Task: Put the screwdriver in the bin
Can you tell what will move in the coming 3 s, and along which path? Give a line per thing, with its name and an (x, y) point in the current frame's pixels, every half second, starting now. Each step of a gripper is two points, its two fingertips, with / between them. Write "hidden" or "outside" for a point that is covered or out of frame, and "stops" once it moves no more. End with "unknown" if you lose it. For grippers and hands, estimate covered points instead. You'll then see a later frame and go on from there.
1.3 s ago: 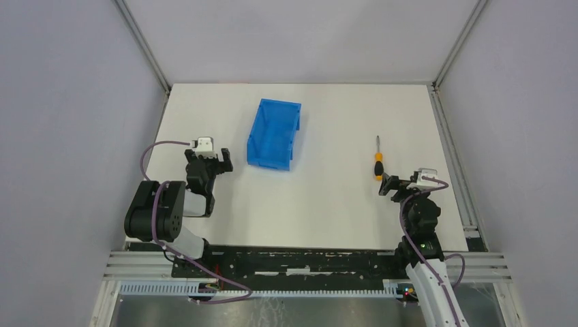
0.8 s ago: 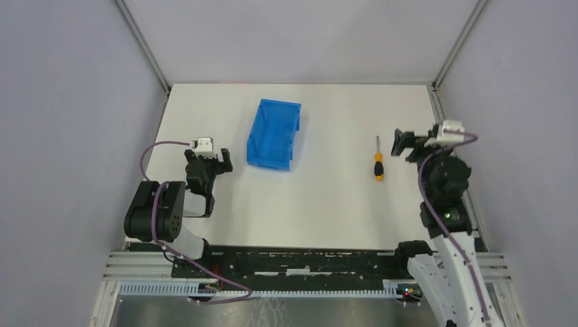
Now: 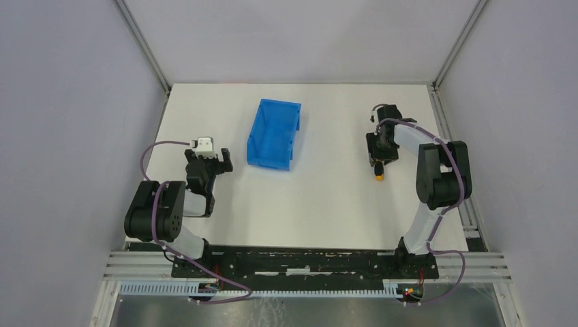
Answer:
screwdriver with orange and black handle: (378, 159) (377, 130) (309, 108) (269, 126) (273, 140) stops
right gripper: (371, 163)/(390, 162) (373, 132)/(382, 131) (306, 112)/(315, 111) (265, 130)/(274, 129) (275, 131)/(287, 130) (295, 127)/(317, 127) (358, 188)/(400, 183)

